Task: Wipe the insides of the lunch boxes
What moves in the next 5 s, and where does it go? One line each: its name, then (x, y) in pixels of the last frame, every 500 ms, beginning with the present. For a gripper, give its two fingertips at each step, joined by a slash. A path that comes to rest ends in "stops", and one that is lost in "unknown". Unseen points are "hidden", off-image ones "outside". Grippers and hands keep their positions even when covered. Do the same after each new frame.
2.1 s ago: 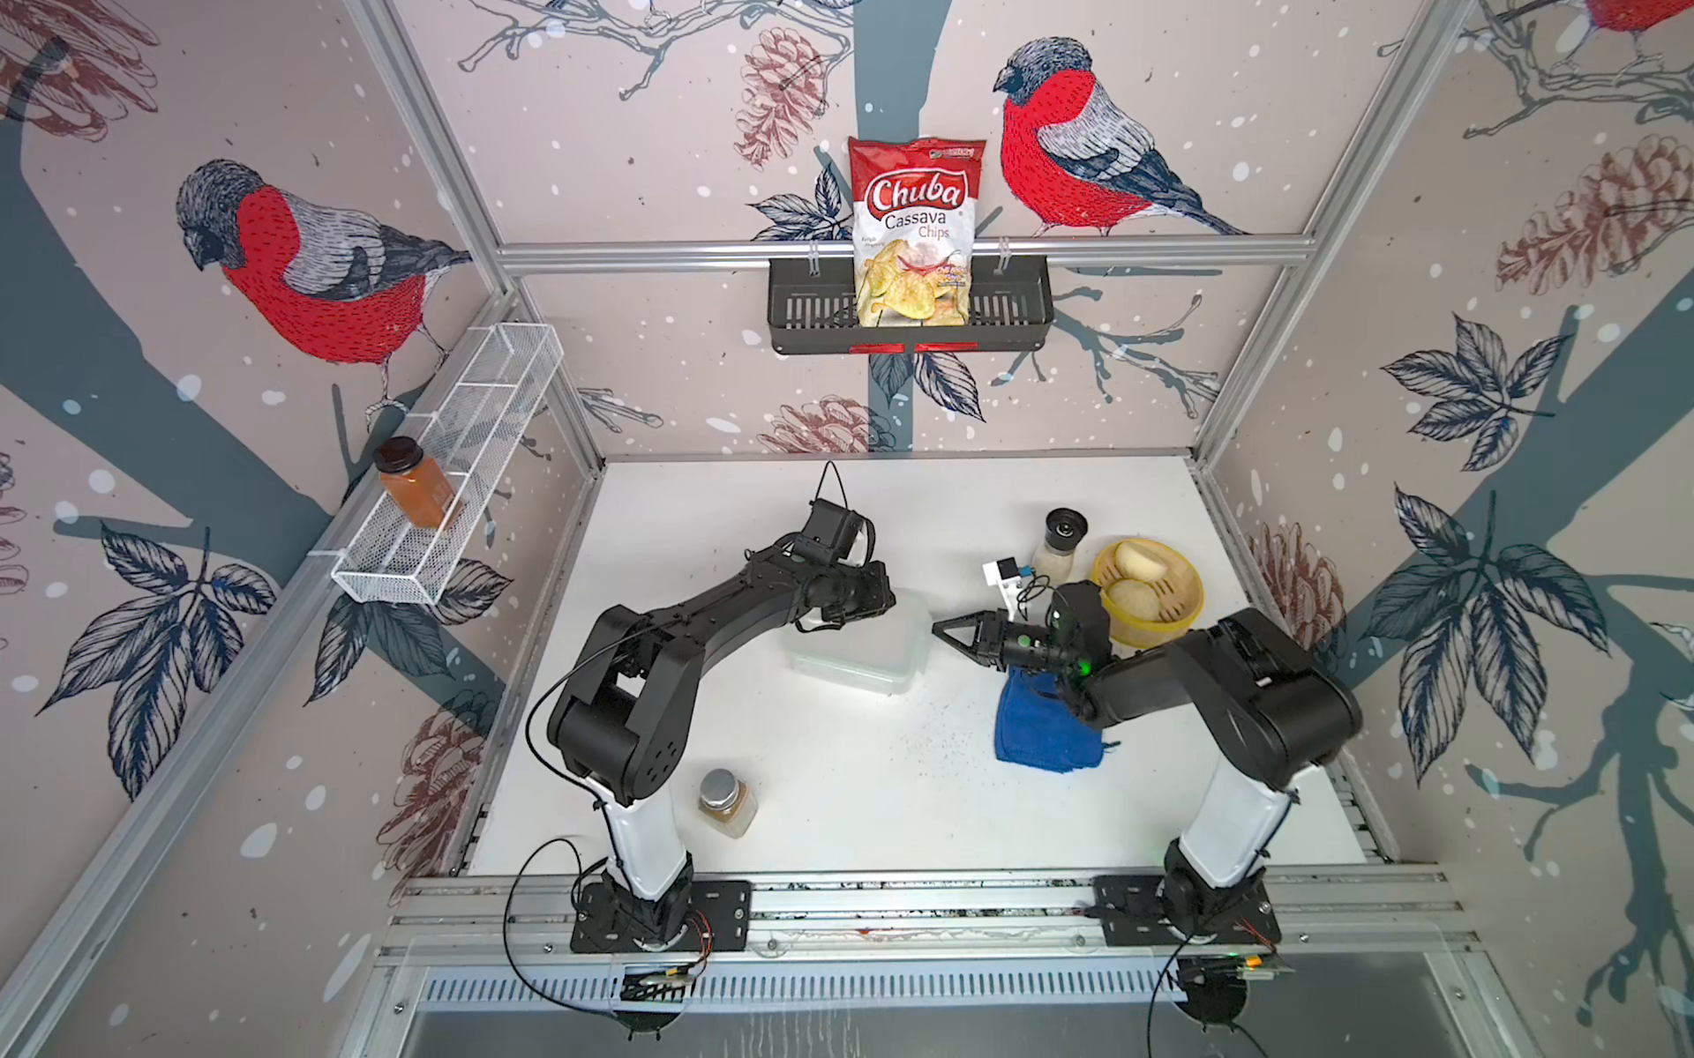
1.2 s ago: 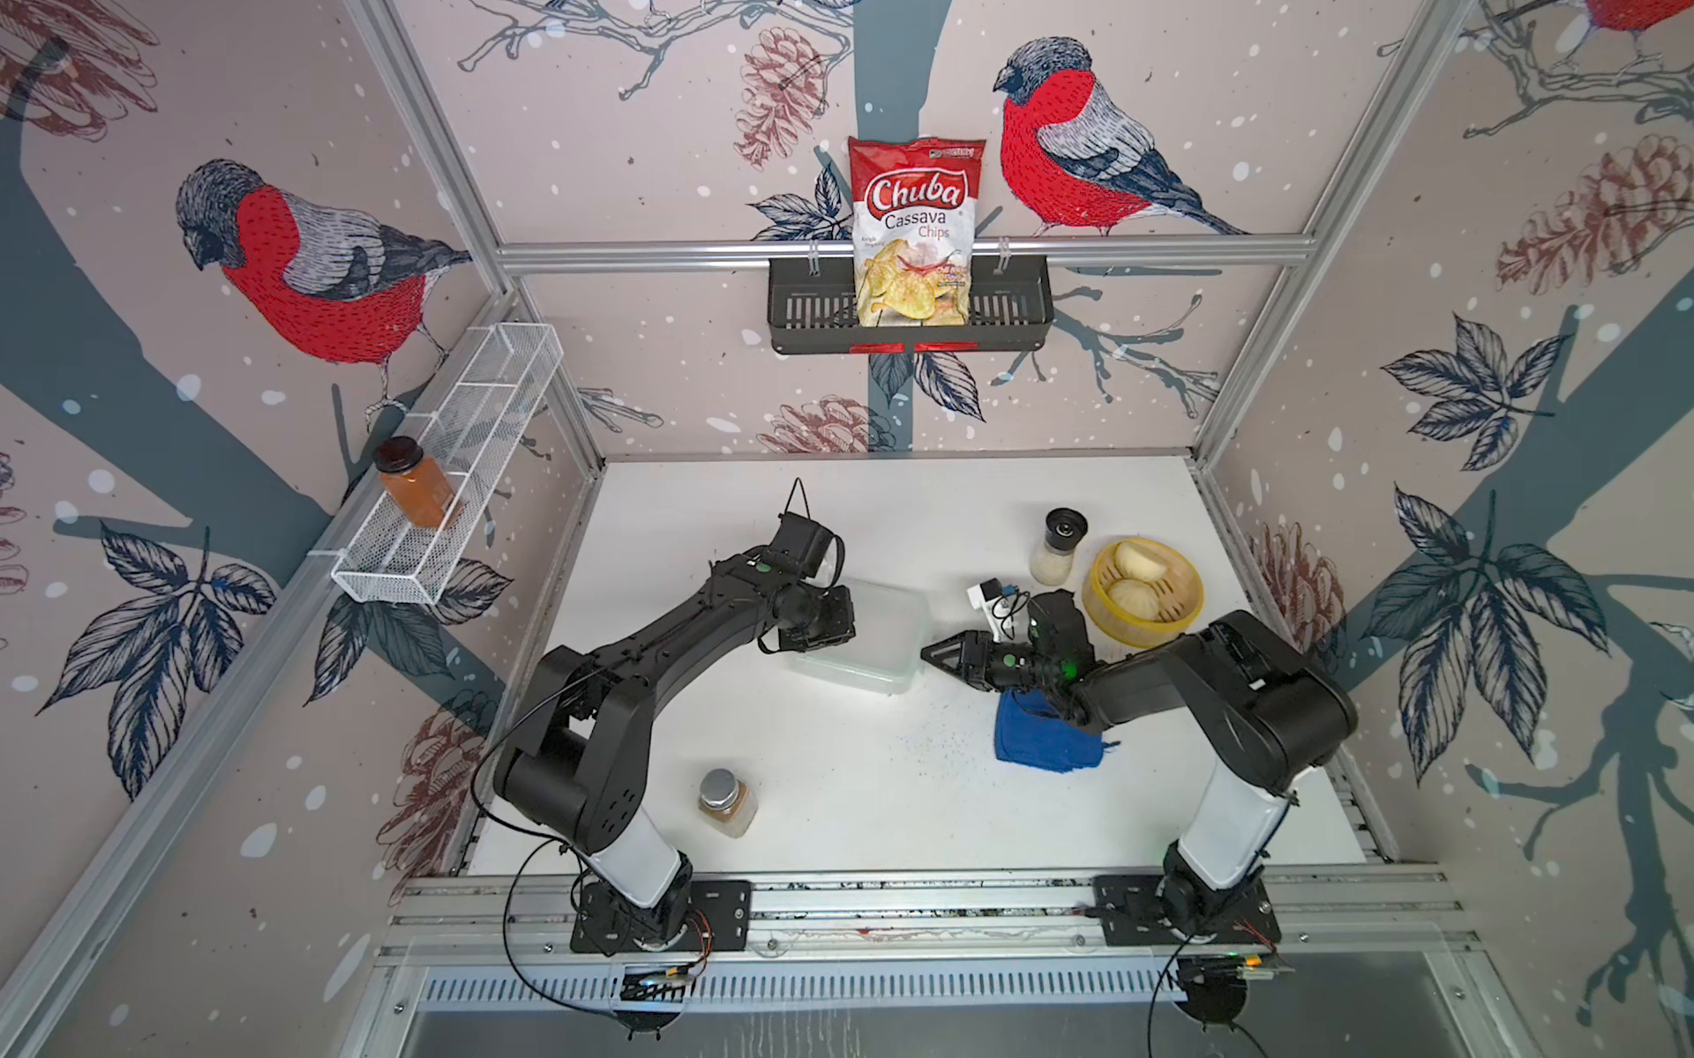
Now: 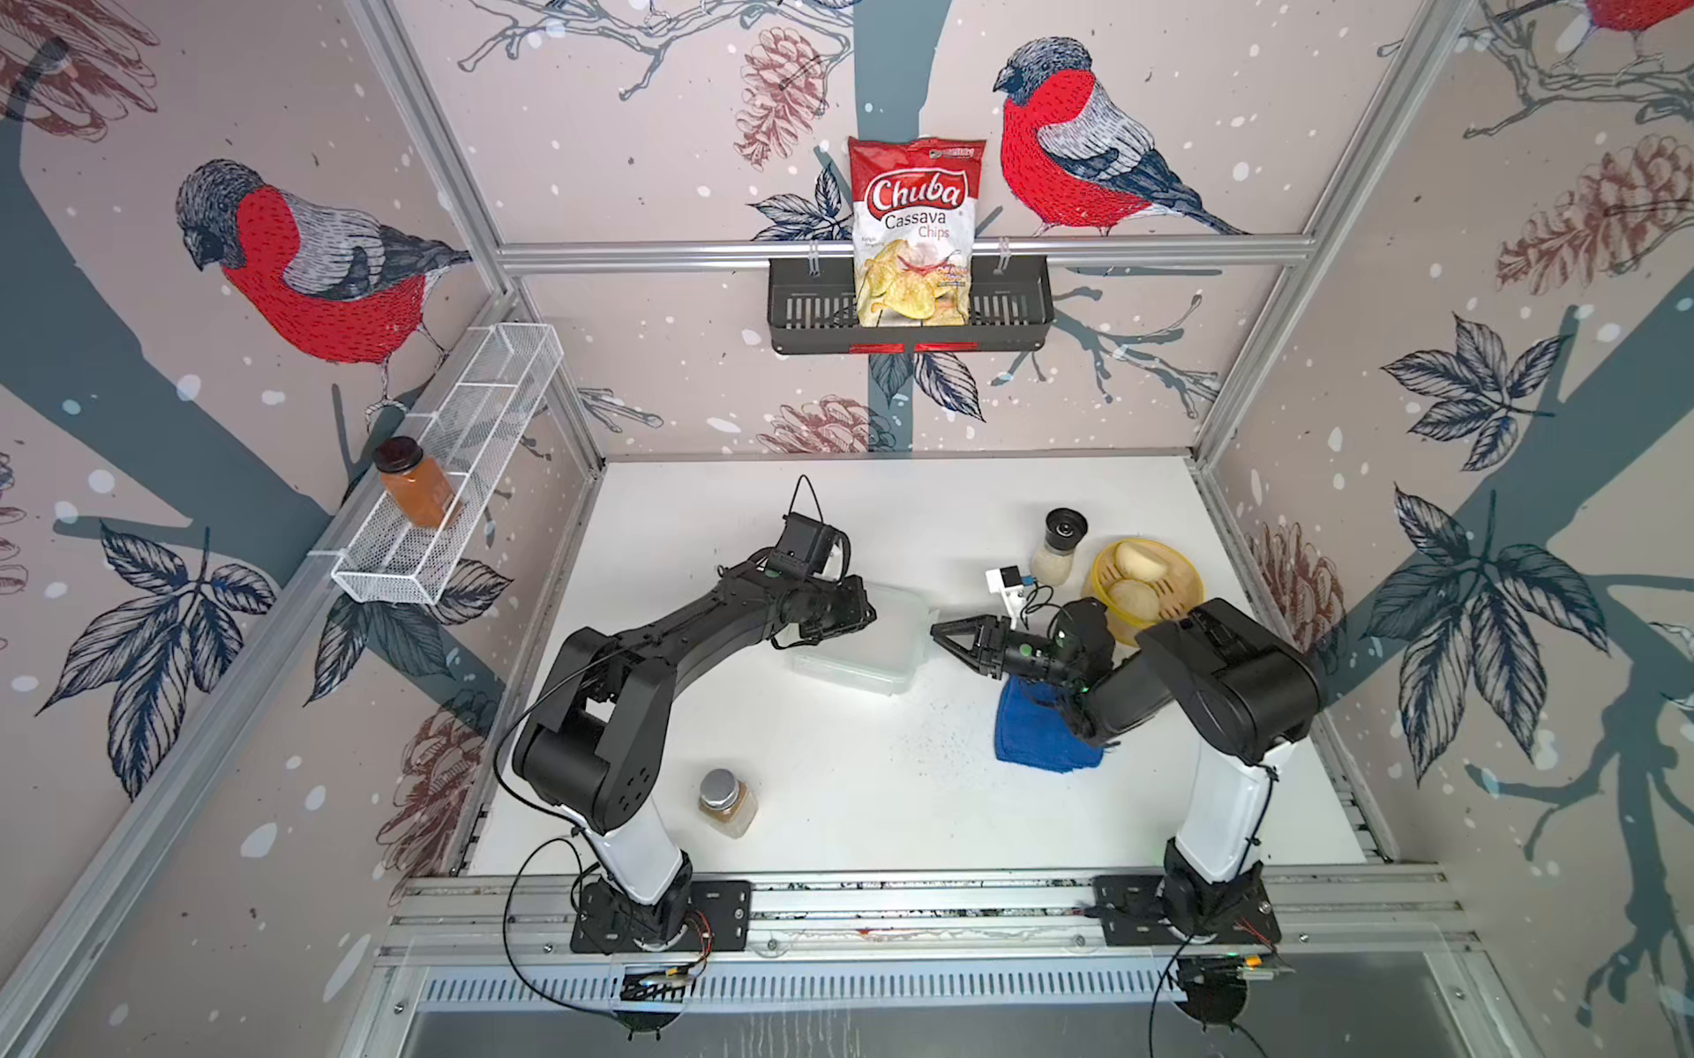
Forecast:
clear plastic lunch box: (855, 645) (854, 642) (849, 639) (838, 637) (823, 635) (873, 614) stops
clear green-rimmed lid: (858, 627) (854, 624) (850, 621) (839, 613) (818, 606) (834, 540) (860, 492) hidden hidden (989, 523) (1006, 551)
black-capped shaker bottle: (1059, 548) (1059, 548) (1059, 548) (1059, 548) (1059, 548) hidden (1059, 548) (1059, 548) hidden (1073, 553) (1089, 567)
robot's left gripper: (864, 622)/(872, 619) (864, 620)/(872, 618) (855, 617)/(866, 614) (828, 590)/(846, 584) (791, 548)/(811, 540) (765, 540)/(784, 532) (774, 563)/(793, 554) (790, 598)/(809, 589) stops
robot's right gripper: (931, 631)/(933, 636) (926, 634)/(929, 636) (923, 630)/(925, 631) (918, 617)/(919, 618) (875, 584)/(876, 584) (850, 532)/(852, 531) (898, 484)/(901, 483) (965, 489)/(968, 487) (983, 492)/(986, 491) (983, 546)/(986, 544) (977, 594)/(980, 592)

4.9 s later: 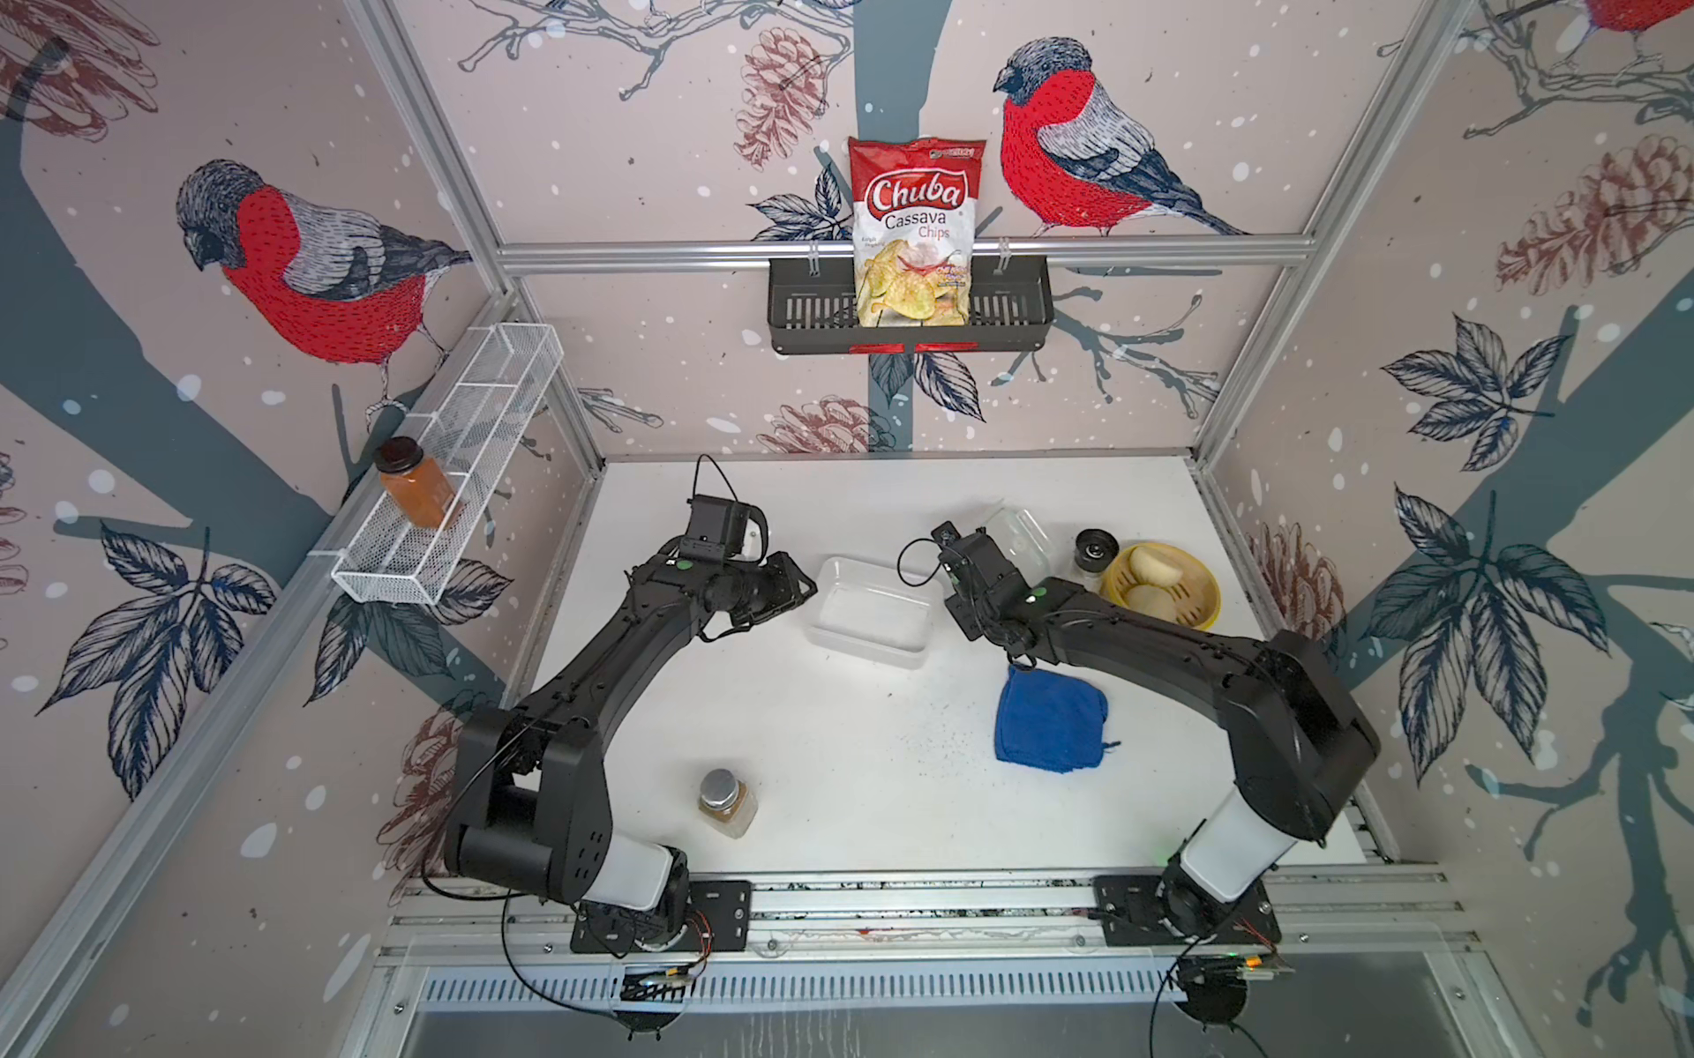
blue cloth: (1051, 717) (1051, 717) (1051, 717) (1051, 717) (1051, 717) (1051, 717) (1042, 711) (1021, 701) (983, 673) (919, 600) (863, 594)
robot's right gripper: (978, 586)/(981, 585) (967, 586)/(970, 584) (943, 548)/(948, 545) (933, 520)/(940, 517) (981, 599)/(1013, 594) (1032, 682)/(1075, 691) (1024, 702)/(1069, 715) (1019, 682)/(1032, 684) (980, 663)/(986, 663) (907, 579)/(912, 578) (853, 590)/(858, 588)

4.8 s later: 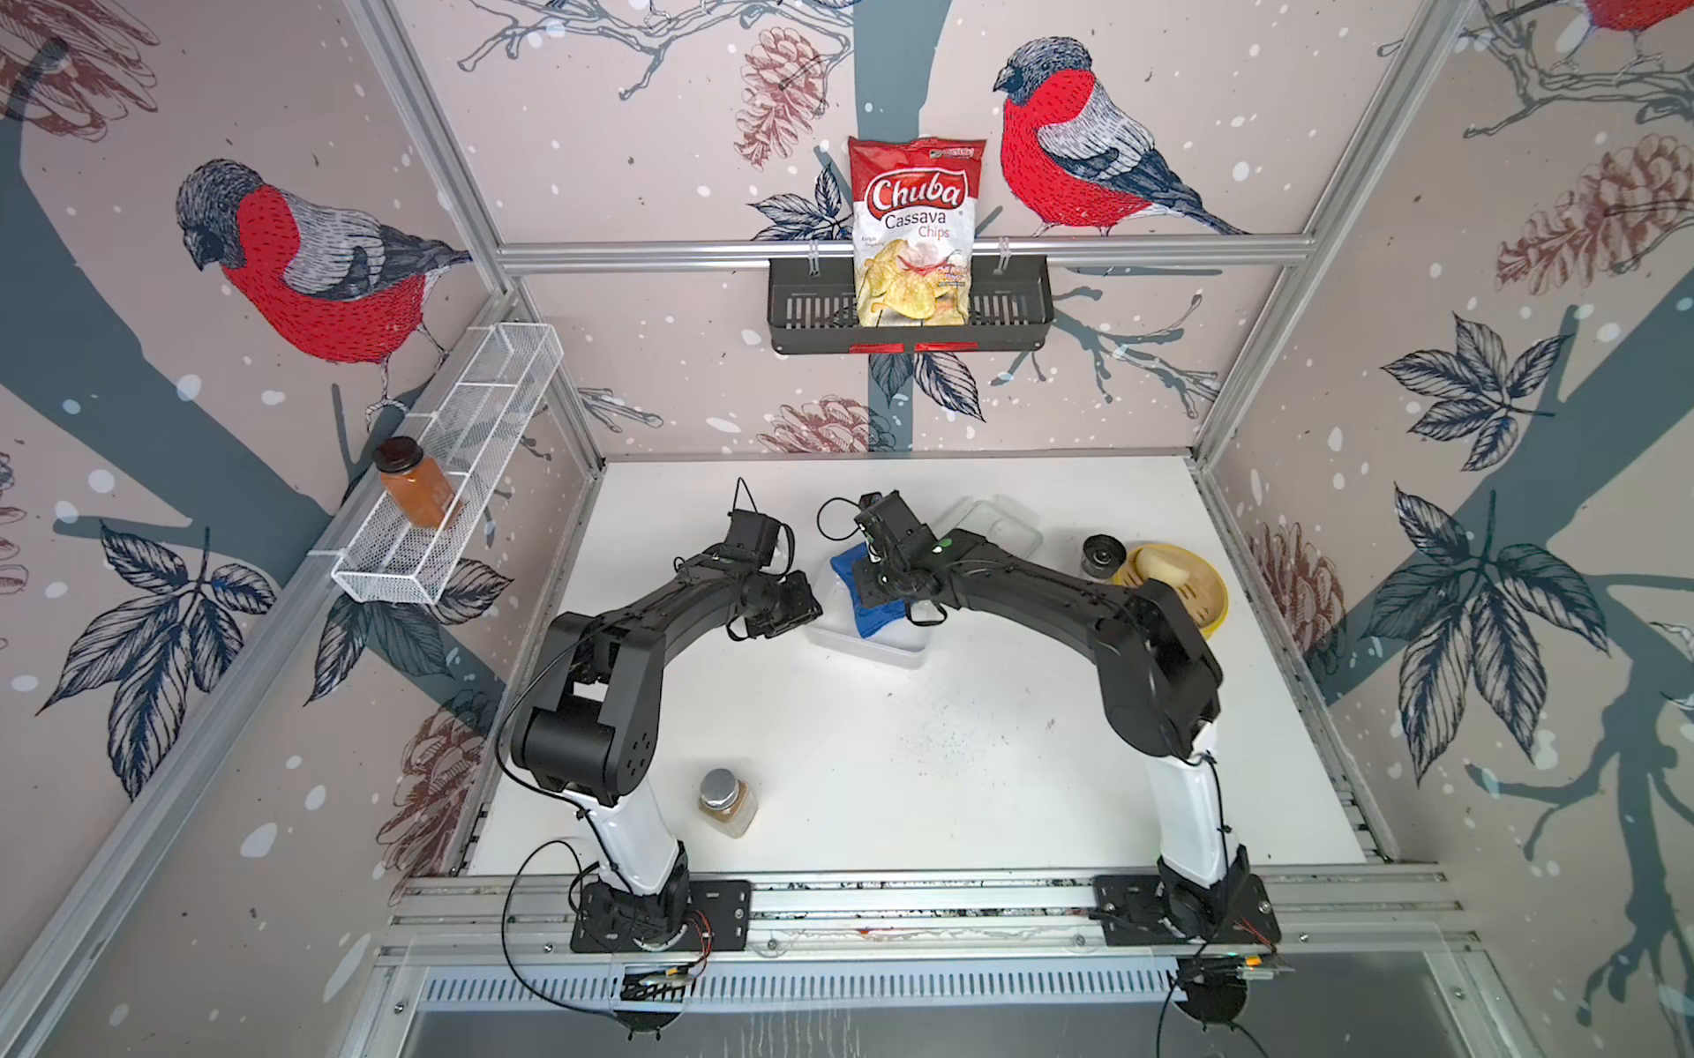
blue cloth: (871, 590) (847, 602) (848, 602) (870, 609) (839, 616) (873, 607) (852, 614) (847, 612) (842, 624) (844, 633) (862, 636)
robot's left gripper: (801, 620)/(820, 612) (816, 617)/(817, 617) (799, 617)/(800, 617) (794, 626)/(796, 625) (778, 631)/(779, 631) (789, 625)/(791, 625) (776, 630)/(778, 630) stops
robot's right gripper: (865, 578)/(871, 577) (826, 598)/(831, 596) (834, 599)/(838, 598) (867, 607)/(872, 606) (812, 612)/(817, 610) (876, 601)/(880, 601) (805, 619)/(810, 618) (848, 612)/(853, 611) (824, 622)/(829, 620) (802, 654)/(806, 653) (839, 657)/(844, 655)

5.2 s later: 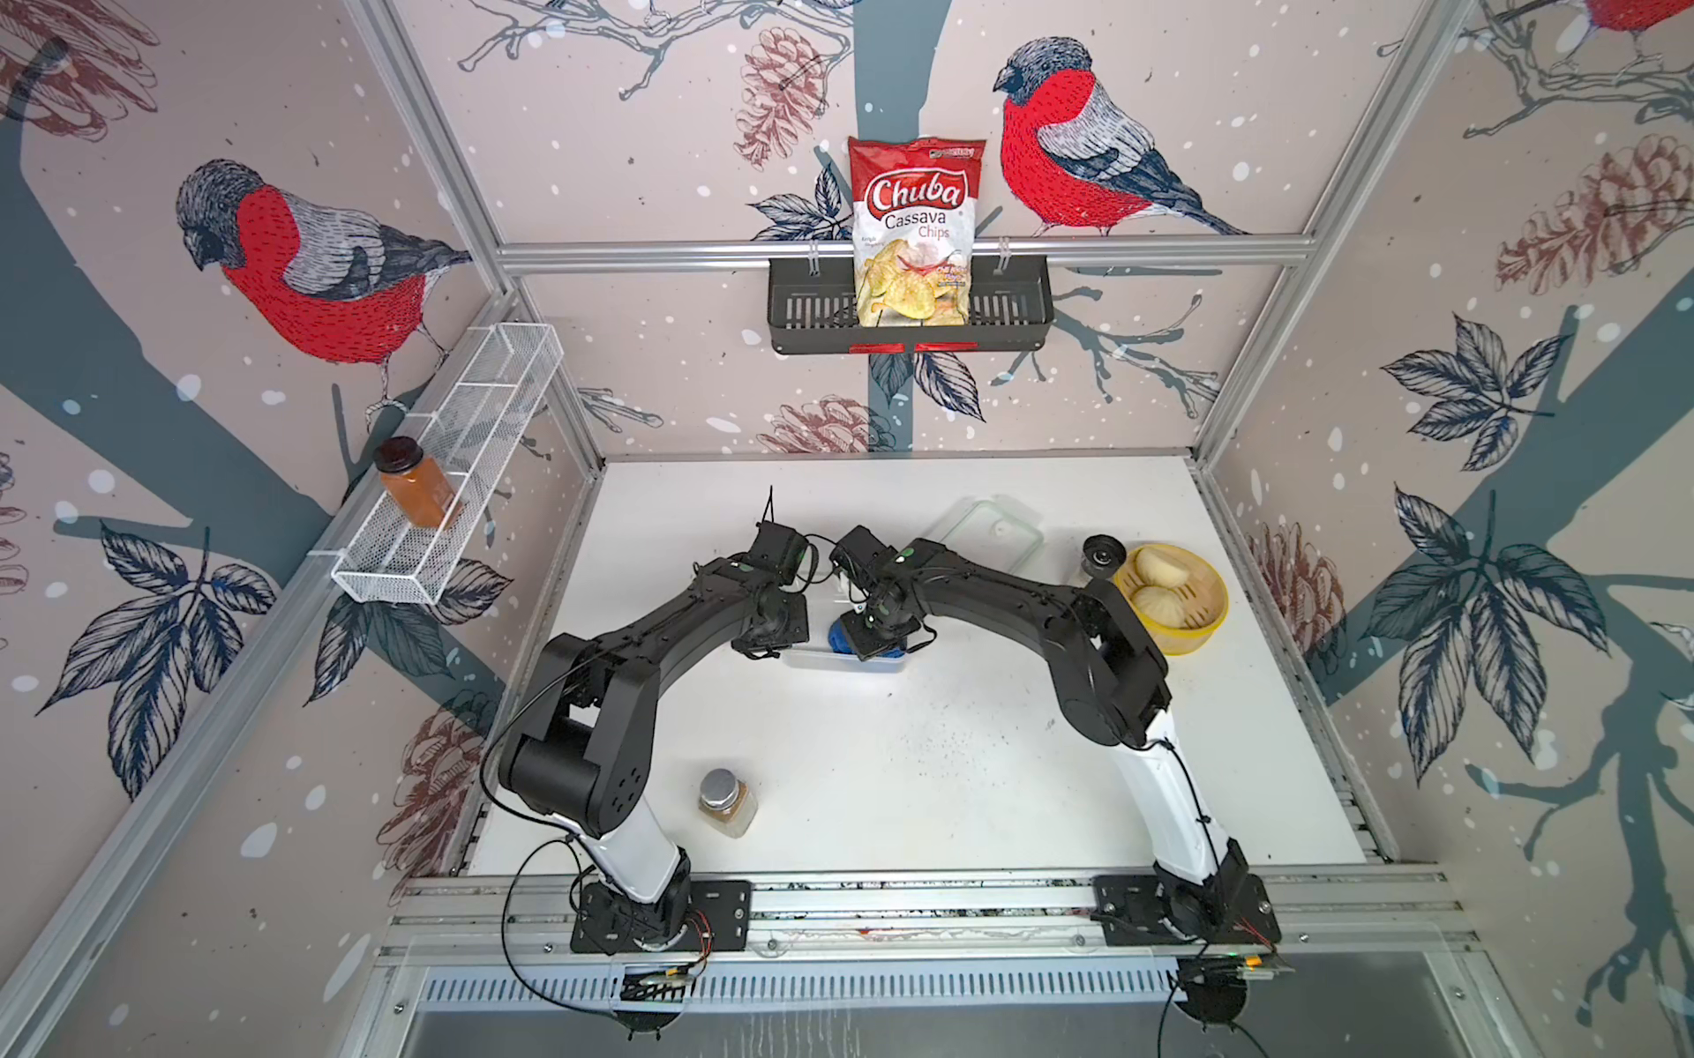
clear plastic lunch box: (850, 624) (851, 611) (847, 598) (852, 600) (866, 611) (869, 606) (870, 593) (867, 596) stops
blue cloth: (868, 637) (877, 616) (865, 587) (837, 605) (848, 618) (894, 610) (903, 585) (890, 585) (876, 585) (884, 582) (852, 598)
robot's left gripper: (778, 634)/(780, 634) (792, 618)/(793, 618) (794, 617)/(795, 617) (796, 617)/(797, 616) (803, 621)/(804, 621) (804, 620)/(805, 620) (809, 611)/(811, 611) (805, 616)/(806, 616) stops
robot's right gripper: (863, 651)/(867, 648) (889, 601)/(894, 599) (857, 585)/(861, 584) (801, 607)/(806, 606) (827, 635)/(832, 633) (896, 624)/(901, 622) (903, 571)/(908, 569) (822, 574)/(827, 573) (833, 575)/(837, 575) (876, 566)/(882, 565) (848, 579)/(853, 578)

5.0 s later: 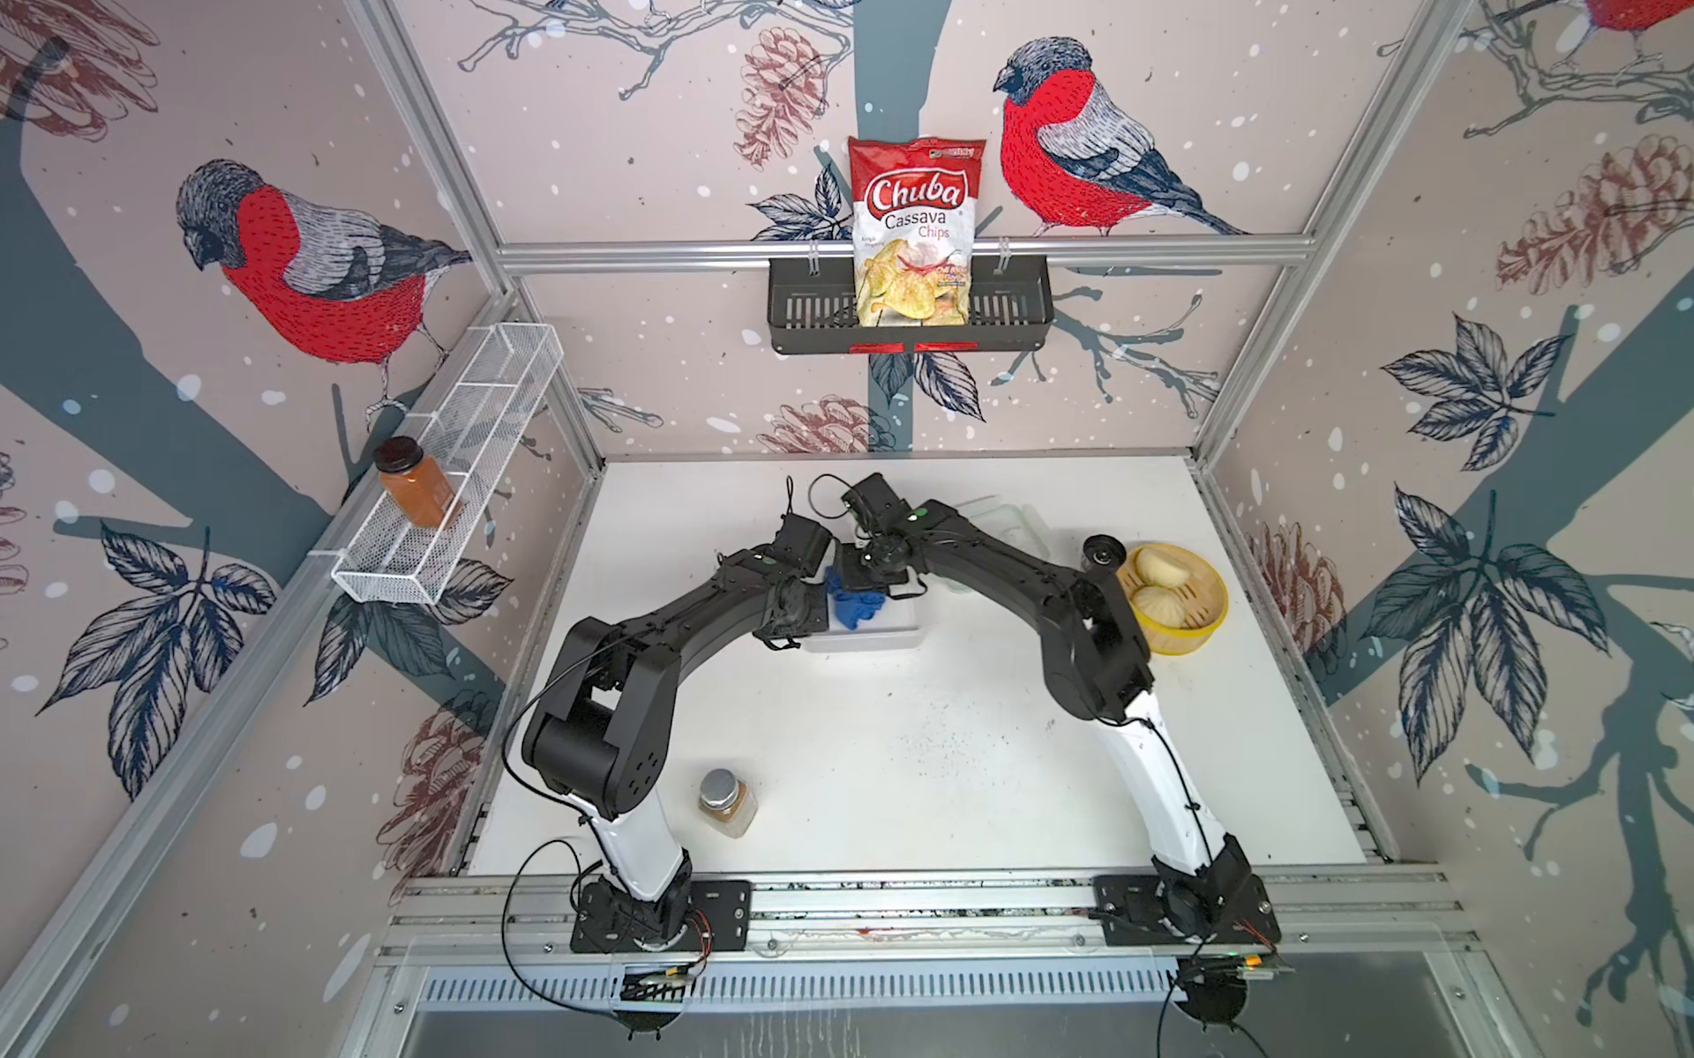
blue cloth: (852, 598) (881, 587) (842, 607) (837, 615) (838, 620) (837, 628) (848, 636) (895, 634) (897, 611) (908, 611) (884, 648)
robot's right gripper: (848, 579)/(853, 578) (867, 572)/(872, 572) (807, 591)/(811, 591) (808, 613)/(812, 613) (804, 633)/(808, 633) (862, 632)/(867, 632) (814, 647)/(819, 647) (886, 636)/(890, 635) (883, 587)/(888, 584) (904, 592)/(909, 590) (878, 653)/(883, 652)

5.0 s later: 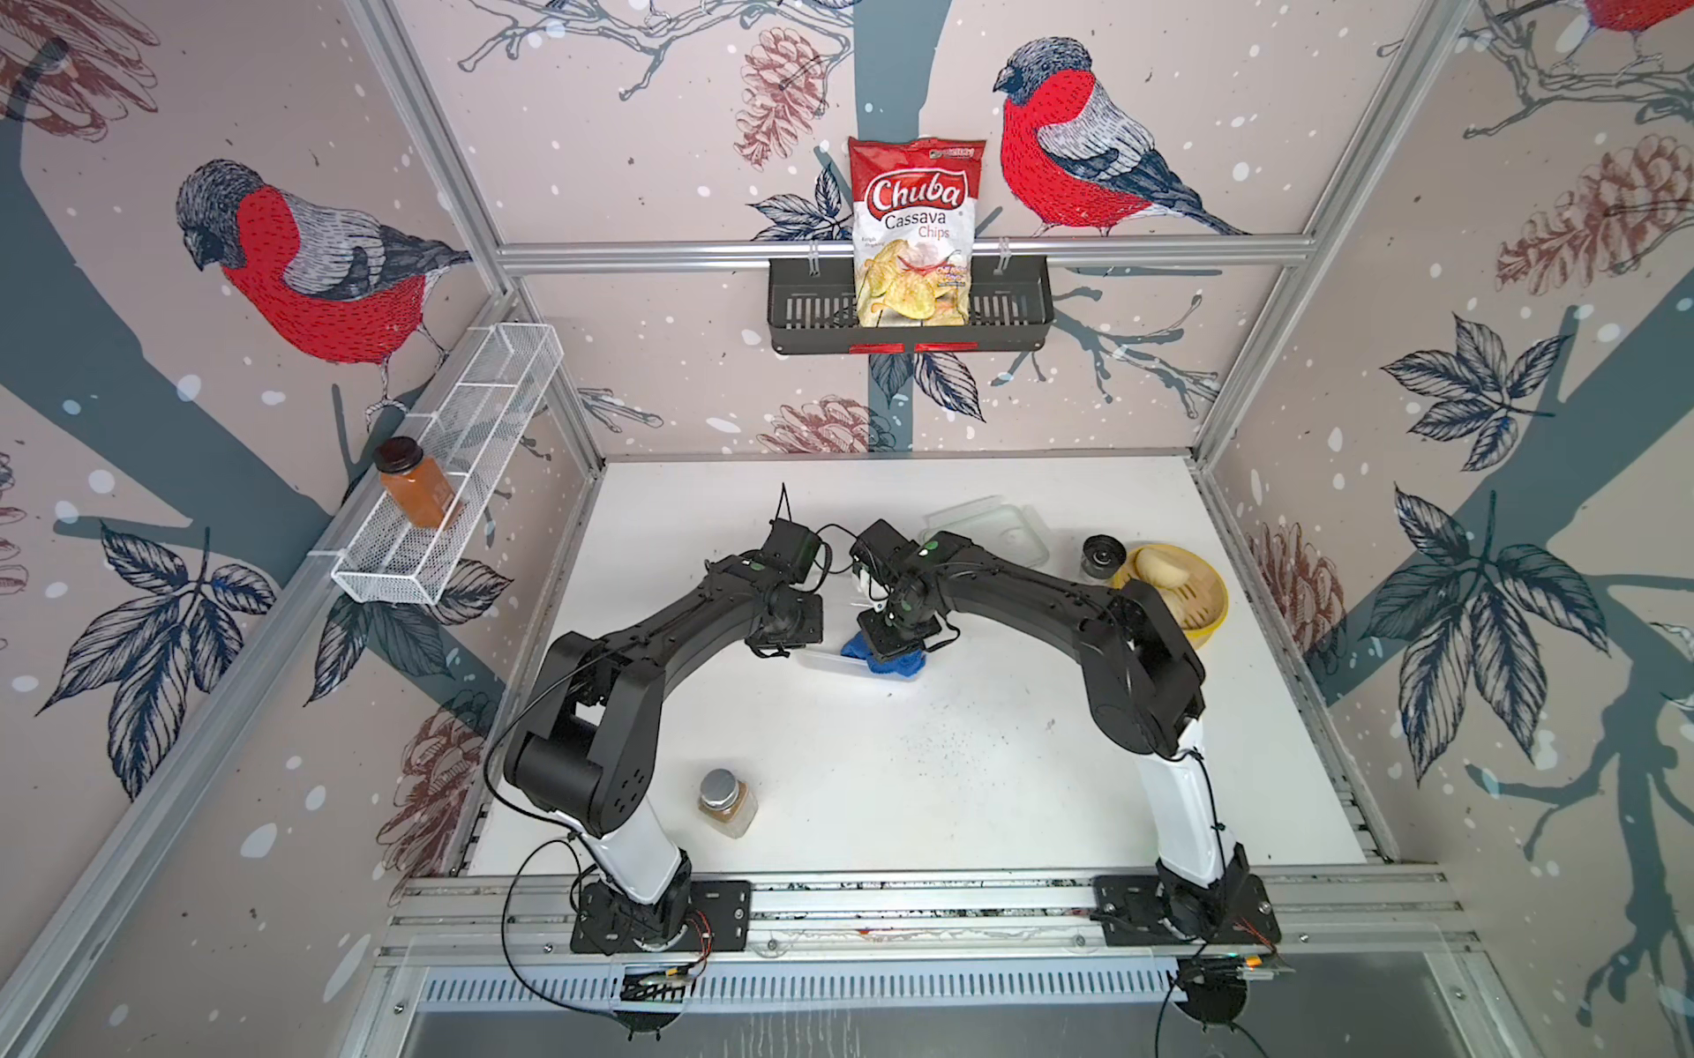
blue cloth: (884, 648) (898, 620) (895, 622) (871, 600) (839, 608) (873, 615) (909, 625) (881, 630) (853, 623) (847, 600) (873, 603)
robot's right gripper: (878, 653)/(883, 652) (907, 573)/(912, 570) (894, 625)/(899, 623) (862, 590)/(867, 589) (811, 598)/(816, 598) (890, 588)/(895, 587) (917, 605)/(922, 603) (885, 645)/(890, 644) (817, 638)/(822, 637) (836, 589)/(840, 589) (911, 593)/(916, 592)

